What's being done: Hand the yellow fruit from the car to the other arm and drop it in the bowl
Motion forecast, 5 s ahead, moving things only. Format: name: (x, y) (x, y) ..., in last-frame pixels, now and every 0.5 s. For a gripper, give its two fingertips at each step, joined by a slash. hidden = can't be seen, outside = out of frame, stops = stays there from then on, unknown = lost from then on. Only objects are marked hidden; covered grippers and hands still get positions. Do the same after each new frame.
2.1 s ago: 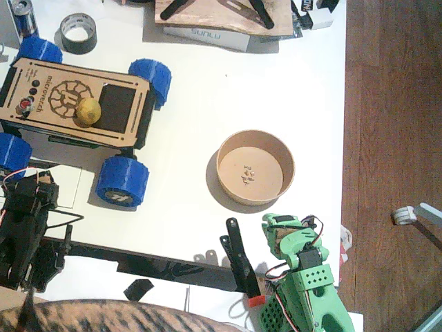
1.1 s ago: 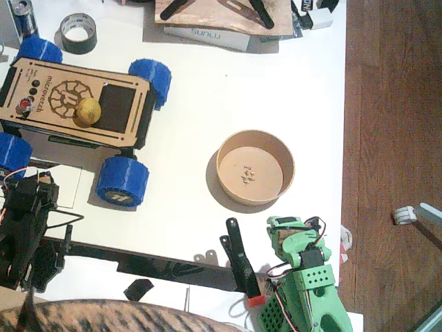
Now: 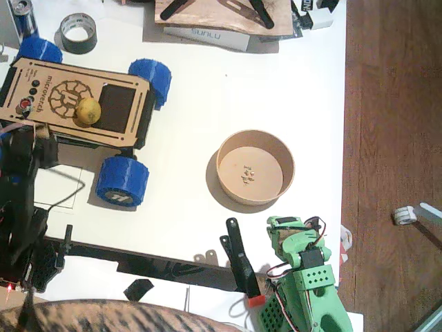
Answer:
left gripper: (48, 142)/(43, 138) (70, 148)/(66, 144) (60, 143)/(57, 139) (51, 138)/(48, 133) (48, 132)/(43, 126) (58, 126)/(53, 116) (70, 126)/(64, 113) (75, 128)/(68, 112) (85, 128)/(73, 110) (92, 125)/(76, 107) (96, 123)/(76, 105)

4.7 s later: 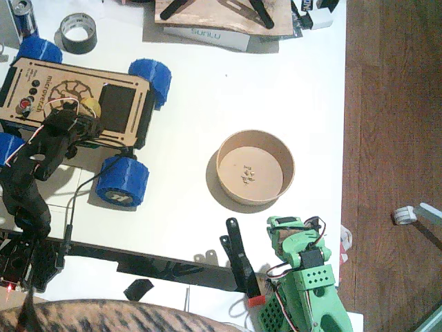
yellow fruit: (88, 111) (88, 111) (90, 110) (93, 110) (96, 120) (99, 135) (108, 154) (141, 192) (169, 220) (165, 228) (165, 228)
left gripper: (95, 124)/(76, 106) (98, 122)/(75, 105) (98, 120)/(77, 104) (98, 120)/(82, 105) (99, 130)/(86, 114) (101, 145)/(88, 130) (107, 166)/(96, 149) (136, 204)/(129, 187) (163, 233)/(156, 215) (160, 239)/(153, 221) (160, 239)/(153, 221)
right gripper: (268, 228)/(269, 221) (268, 228)/(269, 221) (268, 228)/(269, 221) (268, 228)/(269, 221) (268, 224)/(268, 216) (267, 216)/(267, 209) (262, 208)/(261, 202) (232, 205)/(230, 203) (203, 221)/(200, 224) (191, 233)/(175, 255) (184, 223)/(167, 255)

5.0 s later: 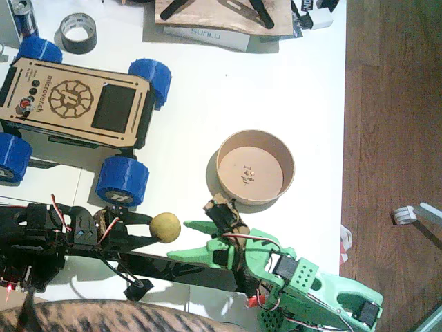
right gripper: (184, 223)/(167, 255) (179, 220)/(162, 247) (174, 216)/(158, 241) (171, 215)/(155, 236) (171, 217)/(155, 235) (173, 220)/(156, 236) (178, 226)/(157, 240) (177, 220)/(157, 235) (176, 215)/(159, 227) (175, 211)/(169, 215) (175, 211)/(162, 218)

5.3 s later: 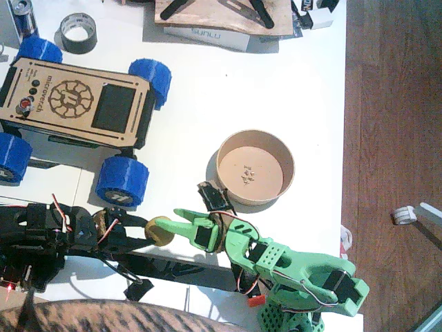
yellow fruit: (160, 231) (160, 231) (160, 231) (160, 231) (160, 231) (168, 212) (180, 181) (193, 150) (246, 135) (274, 145) (268, 144)
left gripper: (155, 242)/(149, 223) (155, 242)/(149, 223) (155, 242)/(149, 223) (155, 242)/(149, 223) (155, 242)/(148, 221) (153, 240)/(143, 201) (151, 234)/(138, 191) (149, 229)/(133, 181) (101, 185)/(99, 158) (55, 164)/(51, 151) (52, 178)/(50, 167)
right gripper: (173, 211)/(155, 222) (166, 217)/(149, 225) (163, 219)/(147, 225) (162, 225)/(148, 225) (162, 225)/(149, 225) (170, 208)/(158, 206) (181, 180)/(172, 174) (192, 151)/(186, 142) (244, 141)/(247, 124) (272, 152)/(280, 138) (267, 151)/(277, 132)

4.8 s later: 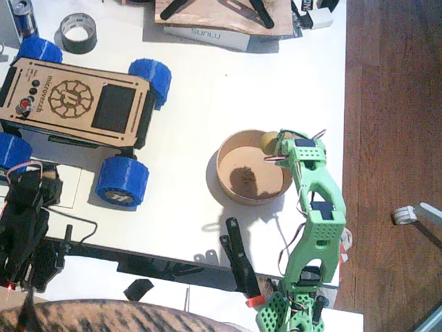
yellow fruit: (272, 143) (262, 145) (222, 160) (230, 167) (235, 168) stops
brown paper bowl: (256, 167) (256, 167) (238, 154) (234, 151) stops
right gripper: (271, 150)/(280, 134) (262, 152)/(273, 130) (260, 152)/(273, 125) (262, 162)/(270, 138) (264, 181)/(269, 163) (266, 202)/(269, 191) (266, 217)/(267, 209) (264, 226)/(265, 219) stops

